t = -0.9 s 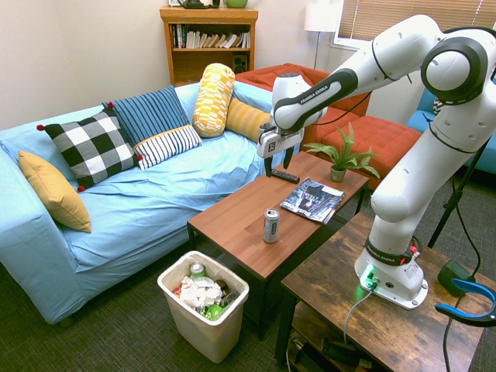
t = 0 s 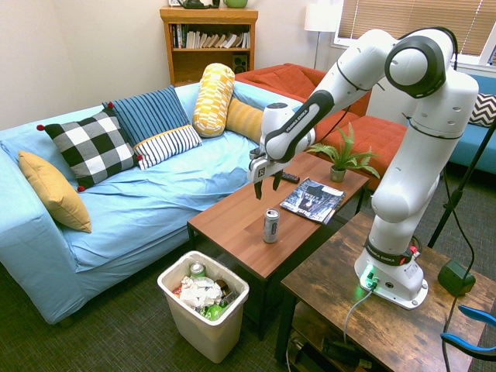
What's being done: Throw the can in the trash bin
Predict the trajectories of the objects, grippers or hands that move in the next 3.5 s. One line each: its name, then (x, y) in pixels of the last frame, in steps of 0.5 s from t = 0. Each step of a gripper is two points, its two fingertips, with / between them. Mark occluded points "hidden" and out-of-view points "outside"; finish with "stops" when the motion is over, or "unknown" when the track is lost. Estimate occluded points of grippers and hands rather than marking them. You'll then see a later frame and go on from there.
silver drink can: (271, 226) (271, 226) (271, 226) (271, 226) (270, 223) (261, 216) (234, 225) (218, 245)
robot gripper: (259, 198)/(275, 190) (260, 213)/(276, 204) (262, 225)/(279, 215) (264, 227)/(279, 218) (264, 225)/(276, 218) (256, 216)/(267, 211) (228, 227)/(238, 220) (213, 248)/(223, 240)

